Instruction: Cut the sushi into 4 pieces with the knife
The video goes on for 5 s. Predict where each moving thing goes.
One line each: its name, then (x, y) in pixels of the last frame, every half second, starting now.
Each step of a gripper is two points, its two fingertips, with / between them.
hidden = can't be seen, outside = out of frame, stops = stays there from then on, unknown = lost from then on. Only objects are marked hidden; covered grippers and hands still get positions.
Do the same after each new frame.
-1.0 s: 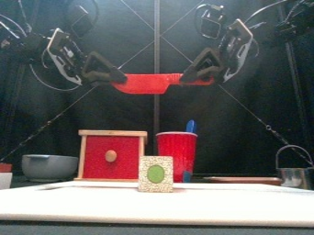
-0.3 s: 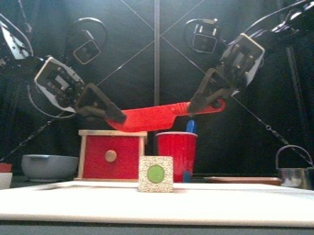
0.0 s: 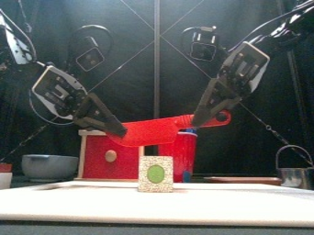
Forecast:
red plastic knife: (164, 129) (166, 140) (166, 144) (169, 158) (171, 171) (172, 168) (171, 132) (172, 140) (171, 144) (173, 155) (175, 172)
left gripper: (126, 133)/(123, 131) (125, 141)/(123, 139) (125, 144)/(123, 142) (127, 157)/(125, 155) (129, 170)/(127, 168) (134, 171)/(132, 169) (132, 134)/(129, 132) (130, 139)/(127, 138) (127, 142)/(125, 140) (126, 154)/(124, 152) (128, 172)/(126, 169)
right gripper: (193, 125)/(194, 123) (196, 141)/(196, 138) (198, 147)/(198, 144) (202, 161)/(201, 158) (206, 176)/(204, 172) (202, 169)/(201, 166) (203, 133)/(202, 130) (206, 143)/(205, 139) (208, 148)/(206, 144) (211, 160)/(209, 157) (214, 176)/(211, 173)

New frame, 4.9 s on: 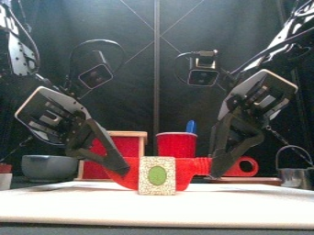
red plastic knife: (175, 172) (176, 171) (171, 144) (168, 144) (164, 130) (164, 122) (171, 137) (171, 161) (180, 173) (180, 172) (174, 157)
left gripper: (128, 172)/(126, 169) (133, 172)/(130, 169) (125, 147)/(123, 145) (120, 152)/(119, 149) (118, 137)/(117, 134) (117, 125)/(116, 122) (119, 139)/(118, 137) (117, 167)/(117, 164) (126, 174)/(125, 171) (130, 174)/(128, 171) (126, 168)/(124, 165)
right gripper: (215, 177)/(212, 173) (210, 175)/(208, 172) (207, 144)/(205, 141) (208, 141)/(206, 137) (205, 128)/(203, 125) (207, 121)/(204, 118) (215, 139)/(212, 135) (219, 164)/(216, 160) (231, 179)/(226, 175) (221, 178)/(217, 174) (214, 157)/(211, 154)

